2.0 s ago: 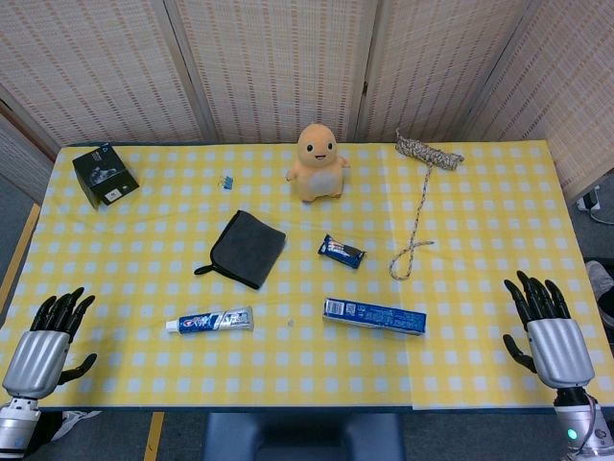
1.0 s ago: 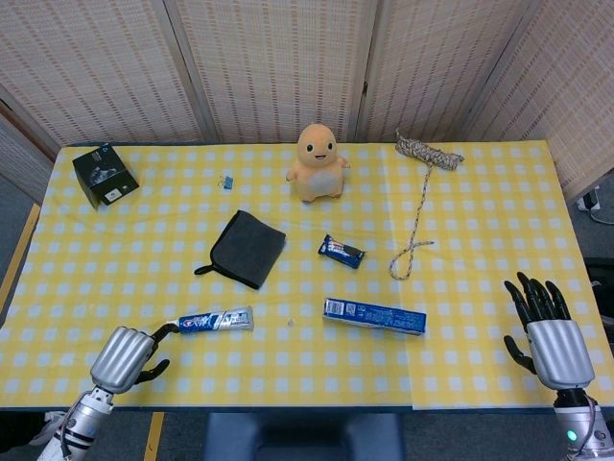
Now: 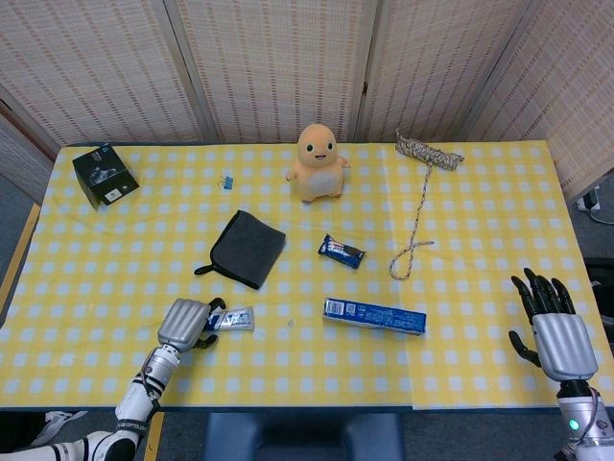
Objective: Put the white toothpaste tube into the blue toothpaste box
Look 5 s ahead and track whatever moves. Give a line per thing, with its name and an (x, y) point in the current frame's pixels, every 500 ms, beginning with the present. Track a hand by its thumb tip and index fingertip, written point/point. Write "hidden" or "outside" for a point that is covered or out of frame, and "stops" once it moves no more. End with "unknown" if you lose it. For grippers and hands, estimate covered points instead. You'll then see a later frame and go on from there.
white toothpaste tube: (211, 321) (211, 322) (216, 320) (221, 317) (218, 313) (211, 310) (203, 308) (199, 306) (199, 306) (197, 305) (201, 297)
left hand: (216, 337)/(224, 307) (217, 334)/(223, 309) (225, 330)/(228, 308) (224, 325)/(224, 305) (218, 322)/(217, 303) (211, 320)/(211, 301) (204, 317)/(202, 299) (199, 315)/(198, 297) (199, 315)/(198, 297) (198, 313)/(196, 295) (202, 305)/(199, 286)
right hand: (511, 332)/(512, 277) (513, 331)/(515, 275) (507, 333)/(508, 278) (485, 323)/(482, 270) (447, 328)/(439, 280) (415, 331)/(405, 292) (394, 328)/(386, 297) (390, 322)/(385, 298) (394, 320)/(390, 296) (392, 320)/(390, 296) (382, 322)/(379, 298)

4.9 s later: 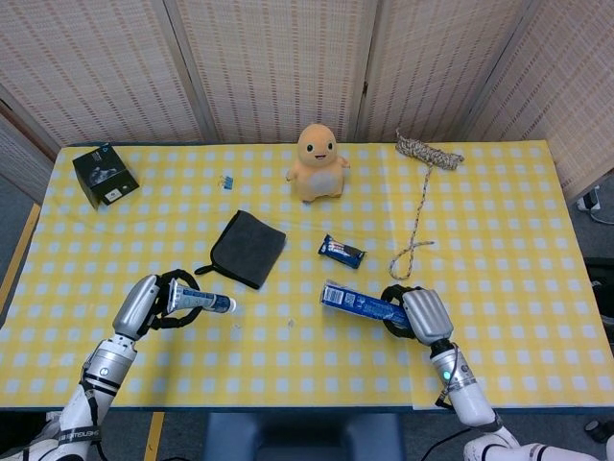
white toothpaste tube: (200, 300) (208, 287) (214, 283) (220, 283) (228, 282) (235, 281) (241, 282) (239, 275) (241, 278) (248, 285) (289, 299)
blue toothpaste box: (369, 305) (352, 317) (342, 317) (338, 302) (325, 299) (316, 302) (307, 300) (309, 301) (310, 301) (301, 303) (302, 303)
left hand: (201, 307)/(198, 289) (208, 297)/(205, 276) (215, 293)/(211, 271) (222, 294)/(217, 269) (229, 292)/(224, 268) (235, 290)/(231, 267) (242, 293)/(237, 268) (240, 283)/(233, 258) (242, 286)/(237, 263) (251, 295)/(244, 270) (262, 311)/(244, 230)
right hand: (385, 321)/(382, 298) (373, 327)/(366, 302) (365, 327)/(357, 299) (355, 316)/(351, 291) (342, 315)/(339, 289) (332, 319)/(327, 292) (326, 317)/(321, 290) (326, 317)/(321, 290) (327, 320)/(321, 291) (320, 322)/(314, 294) (320, 323)/(315, 294)

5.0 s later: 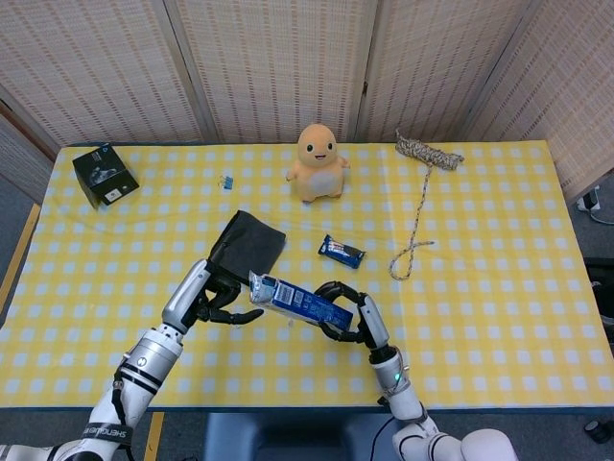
white toothpaste tube: (289, 299) (296, 296) (308, 285) (307, 284) (304, 287) (305, 288) (307, 290) (308, 294) hidden hidden hidden
blue toothpaste box: (302, 303) (308, 302) (317, 292) (315, 291) (312, 293) (313, 294) (313, 295) (310, 296) (309, 298) (310, 301) (322, 310)
left hand: (262, 311)/(244, 230) (256, 308)/(236, 225) (252, 315)/(239, 234) (257, 333)/(254, 255) (265, 336)/(265, 259) (272, 340)/(272, 263) (273, 341)/(275, 264) (281, 348)/(285, 272) (284, 350)/(289, 277) (273, 327)/(269, 249) (243, 317)/(242, 257)
right hand: (320, 323)/(315, 294) (324, 322)/(320, 291) (331, 313)/(332, 283) (331, 312)/(330, 282) (328, 314)/(327, 285) (327, 315)/(326, 285) (327, 316)/(326, 286) (325, 318)/(323, 288) (324, 320)/(322, 288) (327, 322)/(323, 291) (340, 326)/(335, 299)

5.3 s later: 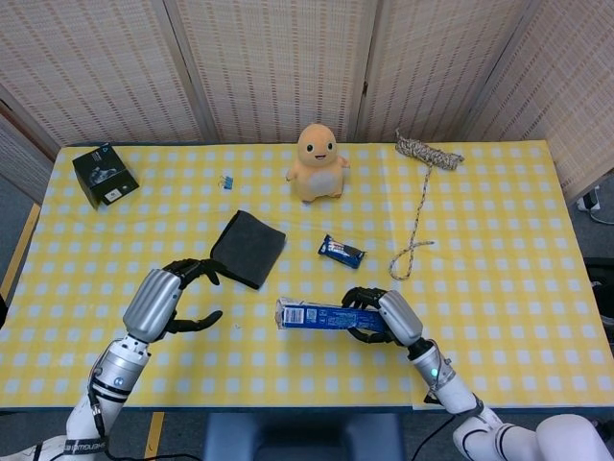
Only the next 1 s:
blue toothpaste box: (330, 316) (344, 323) (348, 324)
left hand: (222, 313)/(226, 269) (211, 312)/(215, 264) (197, 313)/(199, 260)
right hand: (349, 328)/(343, 304) (362, 332)/(353, 307) (374, 332)/(366, 284)

